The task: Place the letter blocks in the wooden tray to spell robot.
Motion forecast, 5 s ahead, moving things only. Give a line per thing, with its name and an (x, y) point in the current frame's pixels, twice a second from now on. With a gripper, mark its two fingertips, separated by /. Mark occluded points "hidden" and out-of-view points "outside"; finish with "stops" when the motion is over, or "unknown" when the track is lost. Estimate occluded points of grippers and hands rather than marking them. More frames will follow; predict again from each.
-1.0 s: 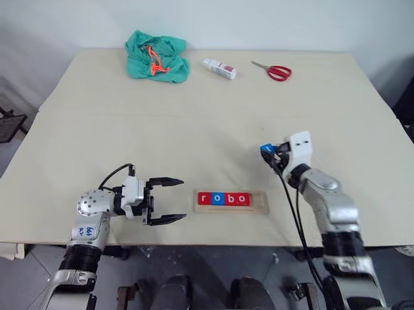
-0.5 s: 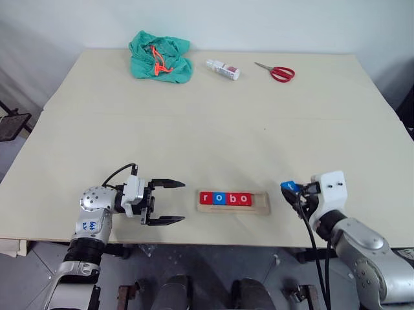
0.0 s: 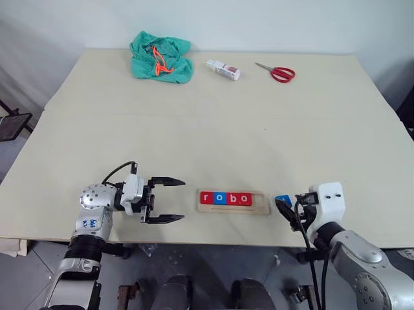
blue letter t block: (283, 201) (284, 202) (284, 202) (284, 202) (283, 200) (268, 197) (262, 197) (262, 198) (260, 199) stops
left gripper: (186, 183)/(185, 216) (184, 183)/(184, 216) (180, 186)/(180, 219) (176, 189)/(177, 222) (175, 188)/(175, 222) (174, 187)/(175, 221) (174, 187)/(175, 220) (174, 185)/(175, 219) (175, 184)/(177, 218) (178, 182)/(180, 216) (178, 181)/(181, 213)
right gripper: (275, 200)/(292, 196) (280, 218)/(302, 200) (280, 216)/(292, 194) (280, 215)/(283, 188) (279, 210)/(280, 190) (264, 205)/(266, 191) (258, 204)/(260, 191) (259, 205)/(261, 191) (258, 205)/(261, 182) (263, 200)/(265, 185) (268, 195)/(269, 192)

